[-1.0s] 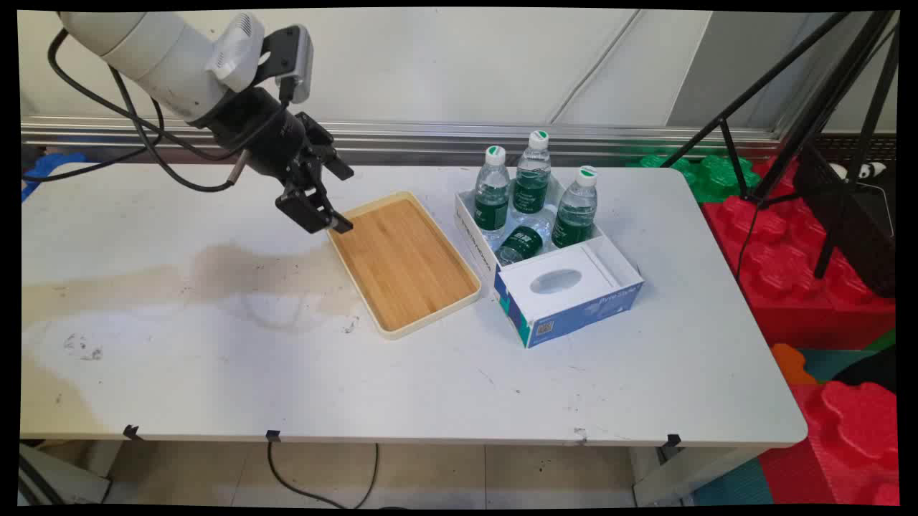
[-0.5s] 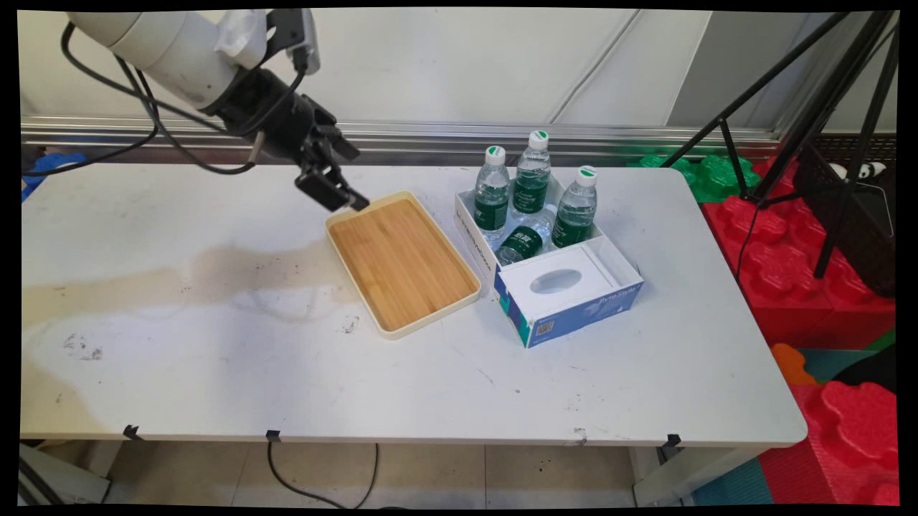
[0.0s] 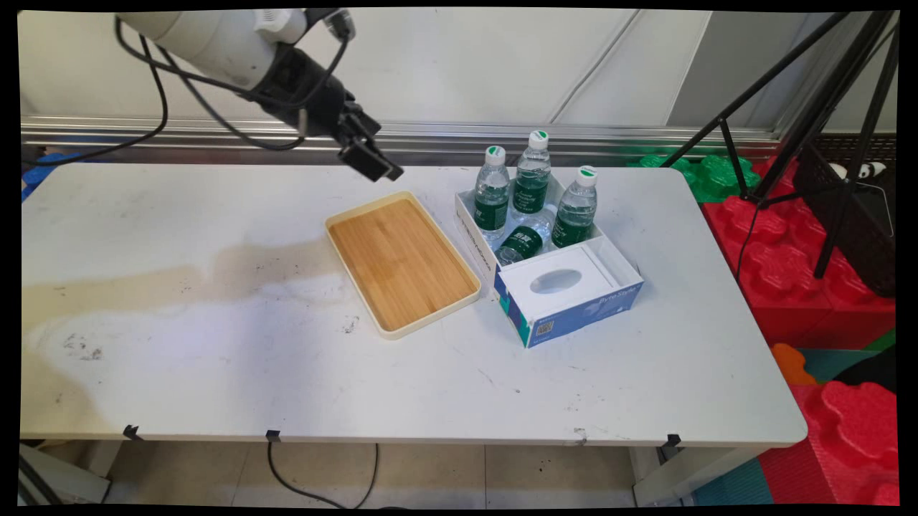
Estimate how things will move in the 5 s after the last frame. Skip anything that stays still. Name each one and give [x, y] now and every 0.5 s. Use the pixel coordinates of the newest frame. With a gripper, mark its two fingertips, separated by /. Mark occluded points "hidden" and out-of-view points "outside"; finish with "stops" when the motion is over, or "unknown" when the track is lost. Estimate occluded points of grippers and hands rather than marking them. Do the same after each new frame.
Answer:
water bottle with green label: [491, 198] [491, 198] [491, 198] [491, 198] [491, 198] [491, 198] [490, 192] [488, 172] [468, 138] [422, 121] [378, 127]
black robot gripper: [397, 175]/[376, 129] [428, 171]/[402, 131] [453, 177]/[432, 144] [479, 188]/[461, 156] [501, 198]/[484, 167] [506, 201]/[495, 174] [504, 194]/[498, 171] [502, 172]/[495, 150] [484, 138]/[477, 116] [439, 124]/[432, 101] [394, 131]/[388, 107]

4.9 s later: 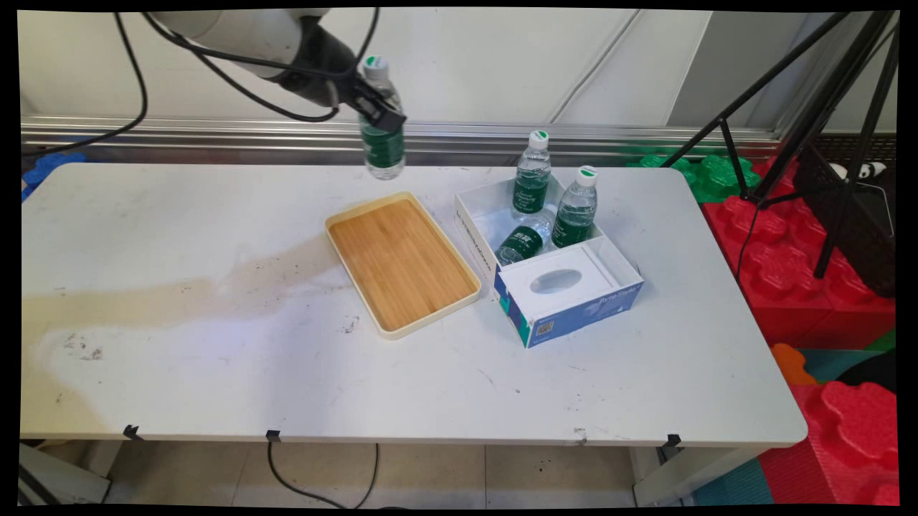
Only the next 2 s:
water bottle with green label: [382, 122] [367, 141] [353, 161] [356, 176] [357, 186]
black robot gripper: [397, 126]/[392, 102] [383, 146]/[378, 122] [369, 165]/[365, 142] [371, 181]/[367, 158] [370, 190]/[367, 167]

